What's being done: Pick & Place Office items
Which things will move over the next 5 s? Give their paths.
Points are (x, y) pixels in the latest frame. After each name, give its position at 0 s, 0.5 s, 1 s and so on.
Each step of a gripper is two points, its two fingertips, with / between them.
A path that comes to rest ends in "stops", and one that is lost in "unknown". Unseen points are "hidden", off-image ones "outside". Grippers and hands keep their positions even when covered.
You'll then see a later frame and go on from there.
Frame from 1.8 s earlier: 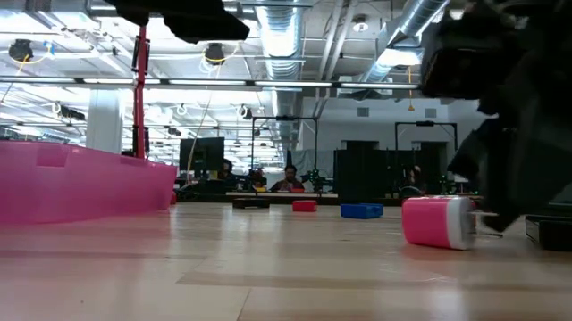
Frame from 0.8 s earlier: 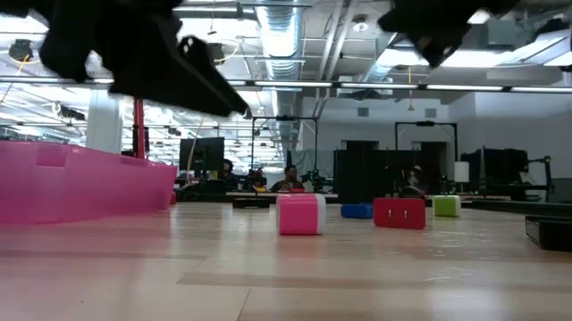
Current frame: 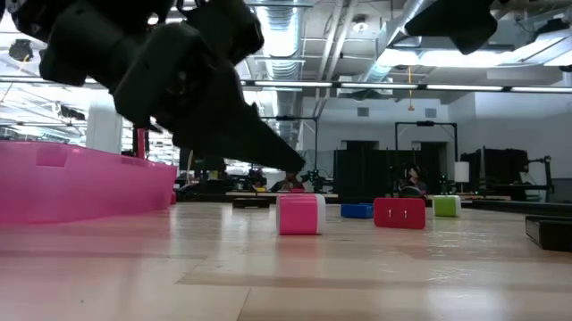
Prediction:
pink and white charger: (300, 214) (300, 213) (307, 202) (257, 129) (199, 67) hidden hidden hidden hidden hidden hidden
robot's left gripper: (300, 168)/(299, 166) (301, 208)/(307, 213) (301, 215)/(305, 215) (309, 80)/(312, 73) (147, 92)/(153, 90) (77, 156)/(88, 160) (73, 163)/(87, 170) (130, 151)/(145, 153) (231, 38)/(228, 21) (232, 38)/(230, 24) (232, 37)/(228, 20)
robot's right gripper: outside/(411, 29) outside/(423, 22) outside/(430, 20) outside/(431, 23) outside/(430, 33) (463, 8)/(435, 46) (464, 17)/(437, 52) (446, 58)/(433, 75) (436, 122)/(442, 126) (434, 157)/(441, 156) (442, 183)/(448, 177)

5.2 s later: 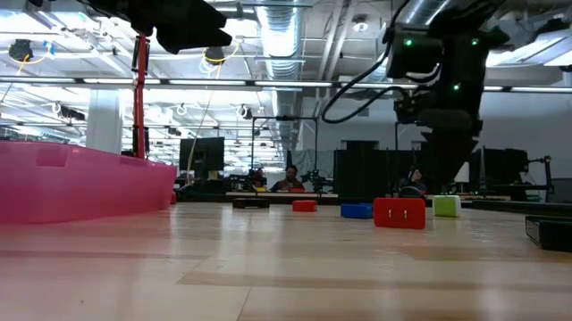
green and white charger: (446, 206) (446, 206) (446, 206) (446, 206) (445, 206) (430, 188) (396, 144) (362, 99) (337, 89) (316, 88) (299, 86)
robot's left gripper: (231, 40)/(226, 24) (231, 37)/(224, 20) (231, 37)/(224, 19) (231, 38)/(224, 19) (231, 38)/(224, 19) (231, 38)/(224, 19) (230, 41)/(223, 23) (240, 57)/(234, 42) (287, 33)/(287, 8) (300, 52)/(306, 28) (301, 76)/(309, 62)
robot's right gripper: (441, 184)/(448, 181) (457, 207)/(460, 204) (451, 210)/(454, 206) (460, 218)/(462, 215) (457, 221)/(458, 219) (449, 220)/(449, 218) (420, 204)/(420, 205) (366, 120)/(365, 131) (352, 76)/(348, 92) (322, 97)/(320, 107) (304, 104)/(302, 110)

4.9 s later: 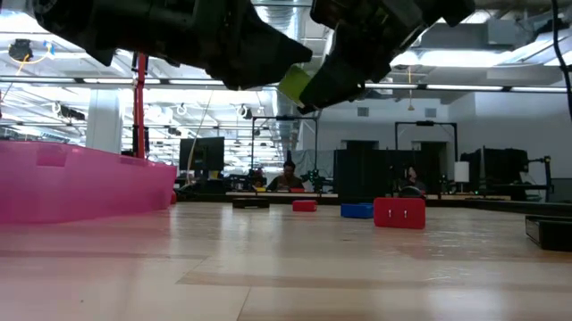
green and white charger: (299, 86) (299, 86) (299, 86) (300, 87) (299, 94) (220, 99) (141, 113) (93, 129) hidden hidden hidden
robot's left gripper: (302, 72)/(310, 56) (299, 82)/(308, 68) (299, 92)/(306, 81) (302, 88)/(305, 82) (298, 96)/(302, 92) (254, 103)/(259, 102) (136, 111)/(140, 109) (80, 149)/(82, 150) (75, 153)/(77, 154) (91, 148)/(91, 148) (126, 74)/(93, 42)
robot's right gripper: (302, 104)/(300, 111) (305, 105)/(304, 111) (305, 102)/(304, 108) (304, 103)/(304, 108) (302, 104)/(302, 110) (329, 93)/(330, 101) (367, 97)/(368, 108) (376, 71)/(377, 85) (377, 71)/(379, 86) (384, 80)/(384, 92) (440, 114)/(414, 116)

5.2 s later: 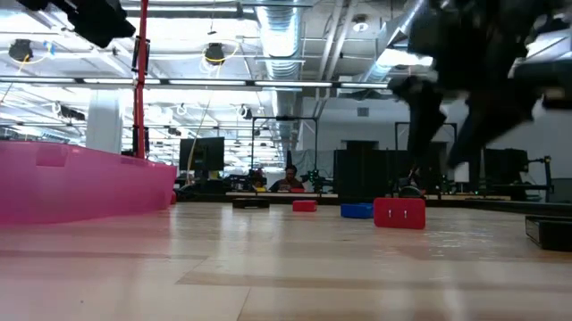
red wall charger: (399, 213) (399, 213) (399, 213) (399, 213) (400, 213) (372, 179) (317, 99) (293, 53) (279, 40) (269, 32) (263, 29)
robot's left gripper: (136, 30)/outside (139, 20)/outside (140, 16)/outside (140, 16)/outside (140, 16)/outside (146, 21)/outside (194, 44)/(196, 11) (227, 40)/(236, 25) (245, 30)/(259, 8) (248, 40)/(265, 16) (256, 40)/(269, 17)
robot's right gripper: (450, 168)/(413, 159) (434, 186)/(392, 174) (418, 189)/(371, 177) (439, 218)/(377, 207) (432, 221)/(380, 213) (392, 195)/(360, 188) (320, 110)/(307, 90) (293, 63)/(289, 41) (280, 58)/(276, 35) (267, 45)/(264, 21) (260, 37)/(257, 14)

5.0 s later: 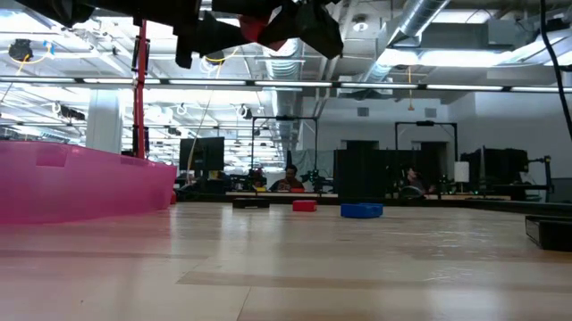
red wall charger: (263, 29) (236, 43) (199, 63) (149, 96) (135, 124) (115, 151) (117, 152) hidden hidden hidden hidden
robot's left gripper: (256, 40)/(269, 17) (257, 40)/(264, 29) (199, 64)/(206, 60) (144, 99)/(148, 92) (122, 140)/(130, 136) (113, 153)/(121, 151) (115, 151)/(129, 147) (144, 137)/(158, 125) (183, 60)/(170, 26) (253, 101)/(261, 86) (251, 155)/(263, 150)
robot's right gripper: (260, 37)/(257, 14) (260, 40)/(258, 11) (296, 9)/outside (350, 9)/(353, 1) outside (364, 2)/outside (365, 3)/outside (371, 10)/(374, 1) (385, 23)/(391, 14) (398, 45)/(406, 35) (420, 24)/(424, 19)

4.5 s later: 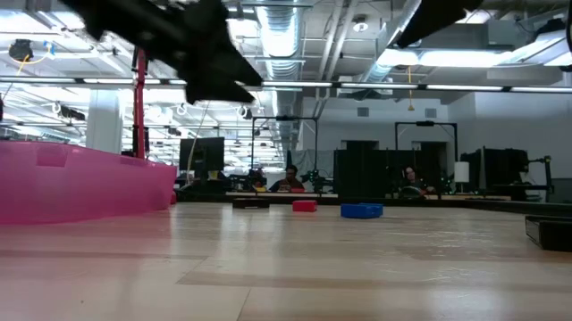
flat black box: (251, 203) (251, 203) (251, 203) (251, 203) (251, 203) (252, 202) (255, 181) (243, 104) (102, 37) hidden hidden
robot's left gripper: (253, 101)/(261, 86) (251, 155)/(263, 150) (244, 186)/(260, 184) (234, 197)/(249, 199) (236, 206)/(250, 207) (239, 207)/(247, 207) (246, 196)/(253, 194) (244, 108)/(246, 93) (85, 55)/(68, 16) outside outside
robot's right gripper: (398, 45)/(406, 35) (420, 24)/(424, 19) outside outside outside outside outside outside outside outside outside

